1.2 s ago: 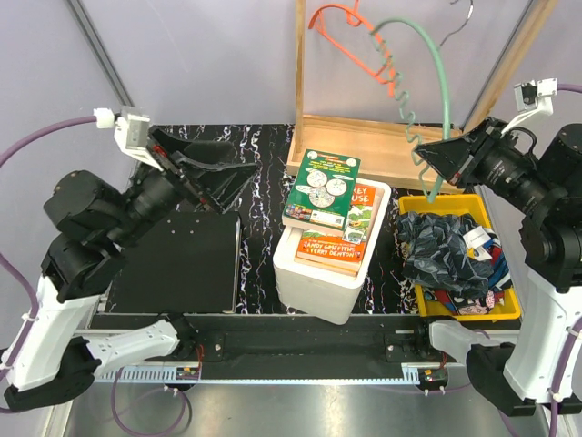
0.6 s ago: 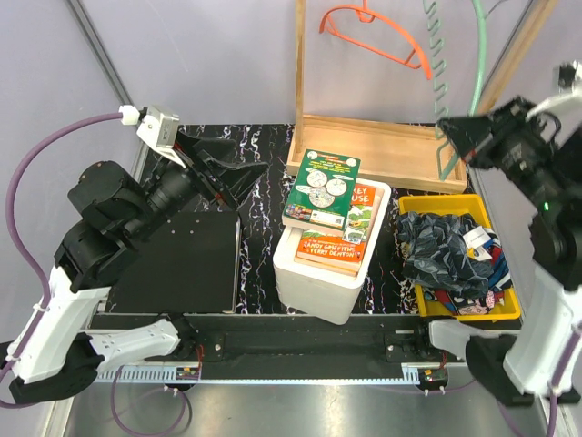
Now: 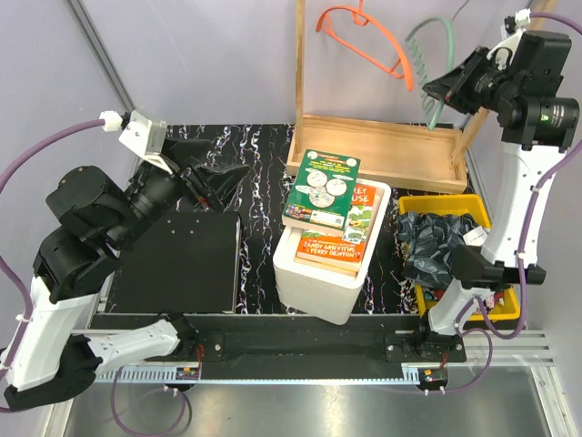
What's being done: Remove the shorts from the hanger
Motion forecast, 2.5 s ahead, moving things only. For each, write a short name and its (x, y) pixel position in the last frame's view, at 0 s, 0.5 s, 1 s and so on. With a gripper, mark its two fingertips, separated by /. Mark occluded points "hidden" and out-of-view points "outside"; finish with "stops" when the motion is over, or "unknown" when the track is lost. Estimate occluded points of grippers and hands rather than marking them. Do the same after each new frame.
green hanger: (433, 64) (417, 46) (423, 44) (449, 44) (450, 48) (459, 57)
robot's left gripper: (217, 145)/(251, 165) (223, 160)/(256, 182) (223, 163)/(256, 184) (233, 165)/(265, 184) (241, 158)/(273, 171) (237, 160)/(264, 162)
robot's right gripper: (427, 89)/(428, 90) (418, 62)/(418, 63) (423, 70)/(424, 72) (430, 94)/(450, 119) (441, 137)/(471, 160) (430, 184)/(460, 205)

